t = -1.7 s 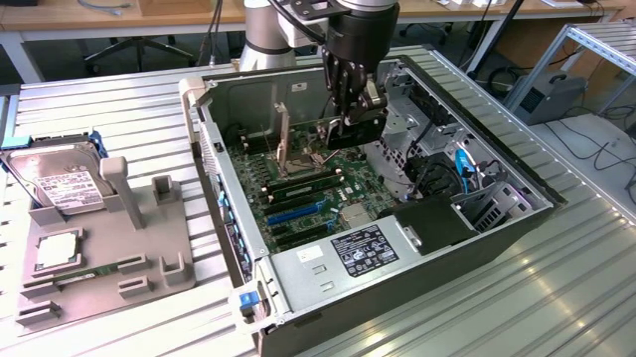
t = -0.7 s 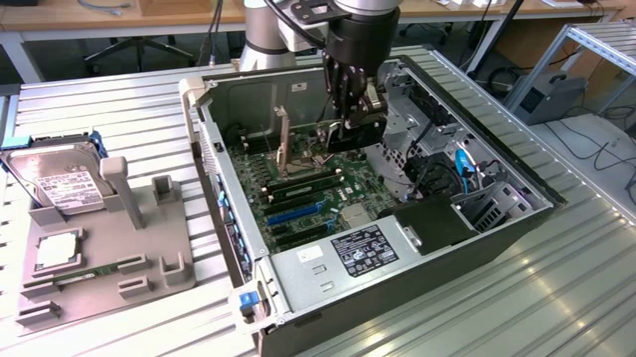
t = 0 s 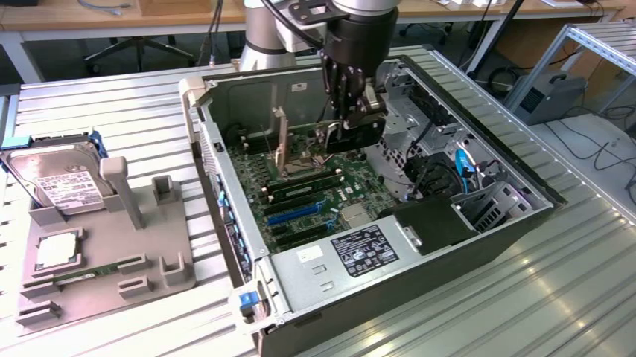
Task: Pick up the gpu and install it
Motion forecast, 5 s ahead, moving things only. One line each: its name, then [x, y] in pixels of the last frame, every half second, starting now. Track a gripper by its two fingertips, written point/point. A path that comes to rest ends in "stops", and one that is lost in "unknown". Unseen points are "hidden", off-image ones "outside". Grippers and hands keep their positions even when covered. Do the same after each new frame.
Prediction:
graphics card with black heatsink: [331, 140] [330, 140] [330, 141] [329, 142] [328, 142] [326, 143] [325, 144] stops
gripper: [339, 128]/[344, 136] [338, 128]/[343, 136] [338, 129]/[343, 136] [337, 129]/[342, 137] [335, 131]/[339, 139] [333, 132]/[338, 140] [333, 133]/[337, 141] [332, 134]/[337, 142] stops

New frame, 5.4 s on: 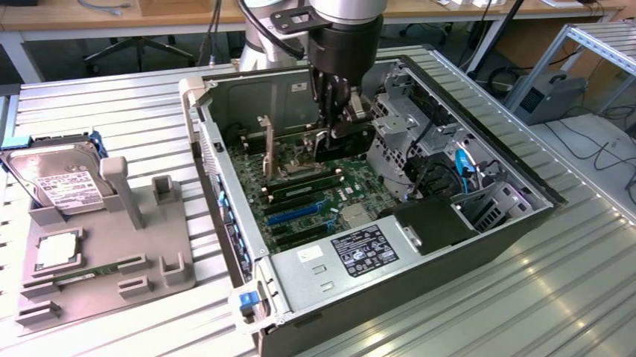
graphics card with black heatsink: [320, 148] [319, 148] [319, 149] [319, 150] [319, 151] [318, 151] [318, 152] [318, 157] [317, 162] stops
gripper: [328, 136]/[333, 144] [327, 137]/[332, 145] [327, 138]/[332, 146] [327, 139]/[332, 147] [327, 139]/[332, 147] [327, 140]/[332, 148] [327, 140]/[332, 149] [326, 150]/[331, 158] [325, 155]/[330, 163] stops

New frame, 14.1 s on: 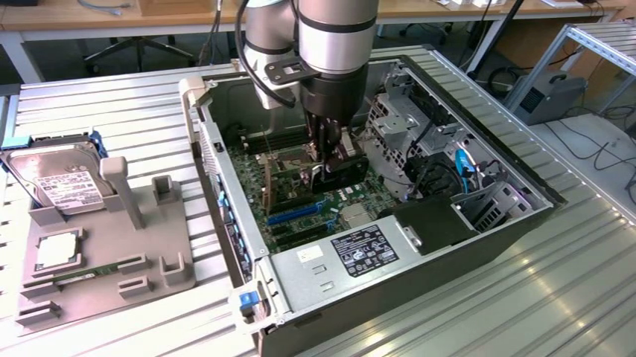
graphics card with black heatsink: [317, 180] [316, 181] [315, 182] [314, 183] [313, 184] [312, 185] [309, 186] [307, 188] [304, 189] stops
gripper: [324, 169]/[328, 177] [323, 170]/[328, 178] [323, 171]/[327, 179] [322, 172]/[326, 180] [320, 173]/[324, 181] [317, 174]/[322, 182] [315, 176]/[319, 184] [313, 178]/[317, 186] [311, 180]/[315, 188] [309, 182]/[313, 190] [306, 184]/[310, 192]

